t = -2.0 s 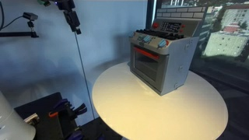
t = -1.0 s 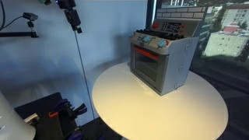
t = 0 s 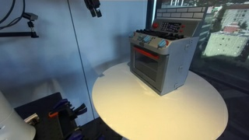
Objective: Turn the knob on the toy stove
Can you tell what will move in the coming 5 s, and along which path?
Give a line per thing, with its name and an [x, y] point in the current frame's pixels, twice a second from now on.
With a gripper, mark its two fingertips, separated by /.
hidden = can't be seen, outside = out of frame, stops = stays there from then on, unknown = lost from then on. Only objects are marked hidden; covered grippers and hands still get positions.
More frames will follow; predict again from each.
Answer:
gripper: [100, 17]/[95, 17] [111, 13]/[105, 13] [114, 12]/[108, 12] [115, 12]/[110, 12] [124, 9]/[118, 8] [135, 14]/[129, 12] [148, 19]/[140, 17] [152, 20]/[145, 17] [154, 21]/[146, 18] [158, 25]/[150, 21] [161, 31]/[153, 27]

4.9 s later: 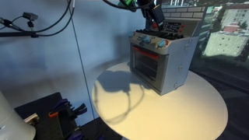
gripper: [161, 30]/[152, 26] [164, 36]/[154, 31] [163, 39]/[154, 34] [163, 40]/[153, 34] [163, 42]/[153, 36] [162, 42]/[153, 36] [162, 43]/[153, 37] [162, 43]/[158, 40] [162, 42]/[161, 41] stops

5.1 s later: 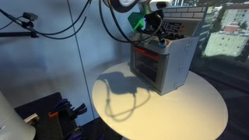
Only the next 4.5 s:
gripper: [163, 43]/[162, 41] [163, 43]/[162, 41] [163, 43]/[163, 41] [163, 42]/[163, 40] [168, 37]/[169, 26] [167, 37]/[167, 24] [158, 40]/[157, 28] [150, 42]/[148, 33] [140, 40]/[137, 33] [132, 42]/[128, 36]

